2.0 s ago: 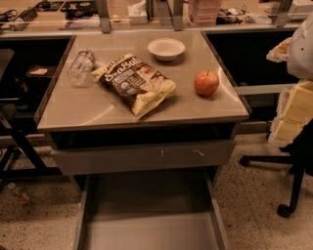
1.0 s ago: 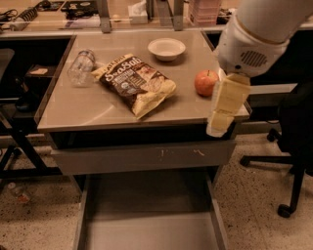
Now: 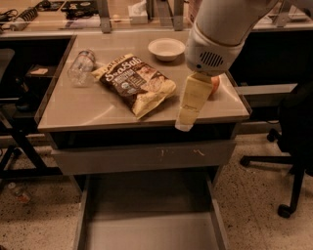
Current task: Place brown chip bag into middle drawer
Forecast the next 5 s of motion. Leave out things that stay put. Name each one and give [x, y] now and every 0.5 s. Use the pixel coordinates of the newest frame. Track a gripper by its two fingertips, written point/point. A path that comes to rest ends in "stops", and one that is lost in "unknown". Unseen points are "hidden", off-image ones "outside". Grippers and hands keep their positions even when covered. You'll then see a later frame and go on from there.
robot gripper: [183, 128]/[191, 55] [170, 115]/[188, 55] [158, 107]/[183, 56] [147, 102]/[177, 57] [136, 98]/[170, 58] [131, 94]/[167, 58] [125, 90]/[164, 58] [124, 93]/[162, 65] [125, 96]/[159, 71] [127, 97]/[156, 75] [131, 95]/[149, 80]

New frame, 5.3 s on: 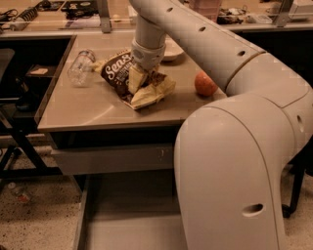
brown chip bag: [135, 80] [138, 80] [140, 80] [142, 81] [144, 84] [145, 88] [148, 91] [157, 113] [160, 132] [161, 154] [162, 182]
robot gripper: [134, 93]/[145, 83] [138, 92]/[148, 83] [142, 90]/[150, 83] [146, 91]/[153, 84] [149, 96]/[157, 88] [151, 101]/[159, 92] [154, 105]/[162, 96] [162, 127]/[171, 117] [164, 146]/[173, 136] [164, 167]/[173, 158] [164, 193]/[173, 185]

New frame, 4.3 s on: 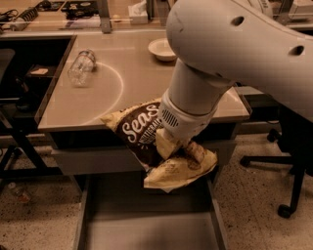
brown chip bag: [160, 144] [161, 173] [162, 201] [159, 204] [150, 208] [144, 210] [141, 214] [138, 218] stops
robot gripper: [164, 159]/[173, 148] [164, 185]/[173, 176] [165, 211]/[174, 203] [161, 214]/[169, 207] [151, 219]/[160, 211] [145, 220]/[154, 213] [142, 224]/[150, 217] [138, 228]/[146, 221] stops

